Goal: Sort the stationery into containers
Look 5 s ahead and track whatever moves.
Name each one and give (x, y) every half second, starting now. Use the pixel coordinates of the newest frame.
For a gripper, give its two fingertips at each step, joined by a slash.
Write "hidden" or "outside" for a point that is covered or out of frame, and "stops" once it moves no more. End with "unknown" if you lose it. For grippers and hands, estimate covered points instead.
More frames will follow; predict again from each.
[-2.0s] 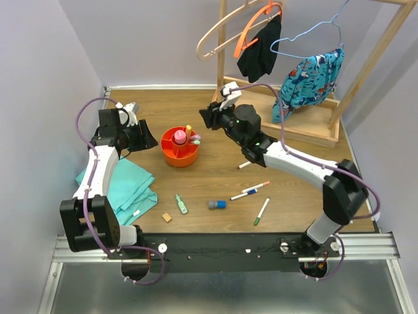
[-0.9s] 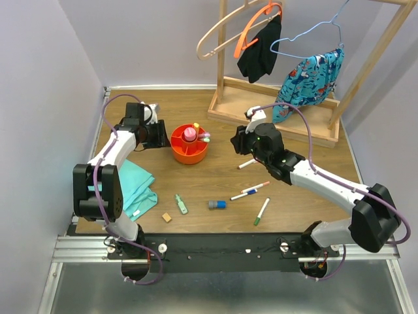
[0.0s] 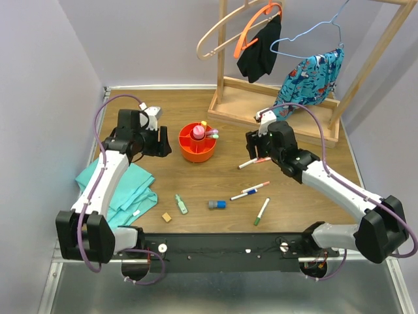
brown-capped white marker: (250, 162) (250, 162) (250, 162) (250, 162) (250, 162) (250, 162) (250, 160) (248, 161) (225, 137) (201, 113) (193, 115)
robot's left gripper: (157, 147)/(171, 150) (197, 108)/(207, 120) (236, 131)/(243, 141) (248, 143)/(253, 153) (251, 150)/(255, 157) (253, 153)/(256, 159) (256, 158)/(257, 159) (255, 159)/(255, 159) (240, 108)/(240, 109) (204, 101)/(204, 102) (197, 108)/(197, 108)
robot's right gripper: (247, 146)/(262, 139) (276, 140)/(292, 141) (275, 140)/(293, 140) (277, 156)/(296, 153) (282, 155)/(301, 153) (286, 155)/(305, 154) (288, 155)/(307, 155) (287, 154)/(306, 155) (286, 155)/(305, 155) (286, 150)/(304, 149) (287, 148)/(305, 147)

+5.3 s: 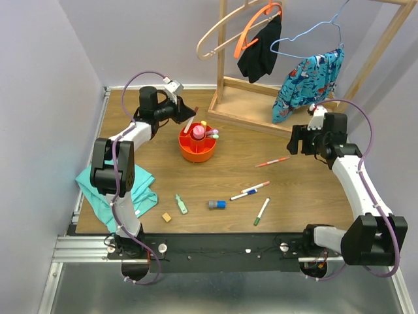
brown-capped white marker: (191, 120) (192, 127) stops
peach-capped white marker: (255, 187) (255, 187) (255, 187) (255, 187) (255, 187) (255, 187) (254, 185) (249, 167) (223, 126) (195, 115) (189, 120)
robot's left gripper: (195, 111)/(195, 112) (190, 118)/(195, 121) (225, 91)/(230, 101) (255, 163)/(256, 171) (257, 176)/(260, 185) (257, 182)/(260, 190) (262, 184)/(262, 185) (260, 168)/(260, 169) (218, 104)/(218, 104) (197, 106)/(198, 107) (191, 112)/(191, 112)
robot's right gripper: (288, 146)/(306, 145) (288, 147)/(306, 145) (292, 146)/(311, 146) (312, 145)/(333, 150) (311, 151)/(331, 157) (311, 151)/(332, 157) (310, 151)/(331, 157) (310, 149)/(330, 155) (309, 147)/(329, 152) (309, 145)/(329, 149) (311, 143)/(331, 147)

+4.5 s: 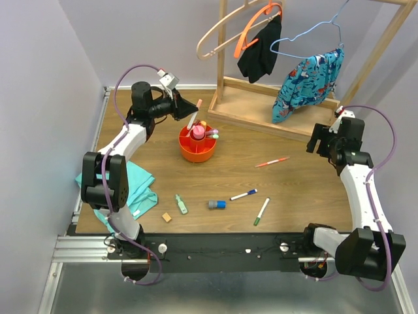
peach-capped white marker: (195, 114) (189, 120) (190, 126) (193, 129) hidden (193, 129) stops
blue-capped white marker: (244, 194) (244, 194) (244, 194) (244, 194) (244, 194) (244, 194) (243, 194) (238, 176) (212, 110) (193, 114) (191, 120)
robot's left gripper: (197, 106)/(198, 107) (191, 112)/(191, 112) (189, 121)/(191, 123) (195, 96)/(199, 103) (242, 163)/(245, 172) (251, 186)/(253, 196) (250, 188)/(252, 194) (250, 182)/(251, 184) (209, 91)/(210, 93) (193, 104)/(194, 104) (192, 113)/(193, 114)
robot's right gripper: (309, 145)/(329, 149) (311, 143)/(331, 147) (310, 145)/(330, 148) (308, 147)/(327, 151) (312, 143)/(331, 149) (311, 146)/(331, 152) (312, 145)/(331, 152) (311, 145)/(330, 152) (311, 146)/(331, 151) (313, 143)/(333, 148) (320, 145)/(340, 150)

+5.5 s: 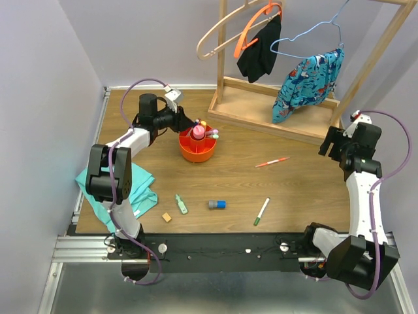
green-capped white marker: (262, 211) (262, 211) (262, 211) (262, 211) (262, 211) (262, 211) hidden hidden hidden (196, 126) (180, 117)
robot's left gripper: (191, 120)/(194, 122) (201, 85)/(208, 93) (253, 163)/(259, 171) (244, 160)/(250, 168) (196, 111)/(205, 121) (166, 113)/(177, 120) (160, 115)/(172, 120) (157, 120)/(169, 125) (157, 121)/(168, 125) (157, 117)/(169, 122) (153, 107)/(162, 109)
robot's right gripper: (322, 146)/(342, 152) (319, 150)/(338, 156) (323, 146)/(342, 155) (298, 162)/(312, 152) (259, 210)/(254, 192) (257, 212)/(249, 200) (265, 223)/(256, 214) (255, 223)/(252, 220) (224, 182)/(224, 182) (184, 117)/(184, 117) (173, 109)/(173, 109)

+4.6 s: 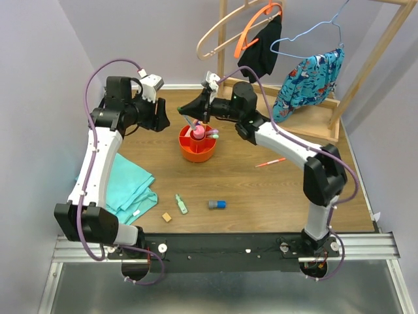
green-capped white marker: (187, 118) (178, 117) (180, 124) (184, 128) (189, 128) hidden hidden (192, 128) stops
robot's left gripper: (158, 118)/(169, 122) (151, 103)/(160, 105) (151, 105)/(160, 106) (151, 105)/(161, 106) (154, 99)/(164, 101) (246, 114)/(252, 128) (282, 151)/(286, 163) (277, 153)/(281, 166) (270, 153)/(274, 163) (273, 156)/(276, 163) (274, 159)/(275, 163)
robot's right gripper: (179, 111)/(179, 111) (173, 109)/(173, 109) (175, 116)/(175, 116) (176, 119)/(178, 114) (186, 107)/(191, 101) (276, 117)/(286, 119) (317, 136)/(326, 142) (315, 141)/(327, 149) (314, 147)/(325, 156) (313, 151)/(324, 160) (307, 151)/(320, 159)

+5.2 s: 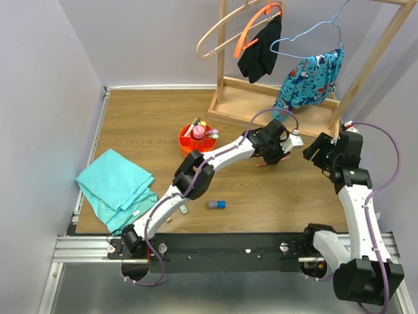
thin orange pen: (272, 162) (257, 141) (239, 135) (218, 137) (208, 138) (208, 138) (208, 138) (208, 138) (208, 133) (207, 124) (201, 111)
robot's left gripper: (275, 160)/(276, 163) (267, 162)/(267, 163) (221, 101)/(222, 103) (187, 91)/(187, 92) (195, 97)/(197, 101) (212, 109)/(216, 115) (211, 121)/(215, 127) (211, 126)/(214, 129) (214, 129)/(214, 129) (215, 118)/(215, 118) (205, 94)/(206, 94)
robot's right gripper: (305, 151)/(318, 159) (306, 148)/(320, 155) (307, 140)/(322, 145) (309, 142)/(324, 144) (306, 139)/(320, 140) (301, 140)/(316, 142) (297, 146)/(310, 149) stops

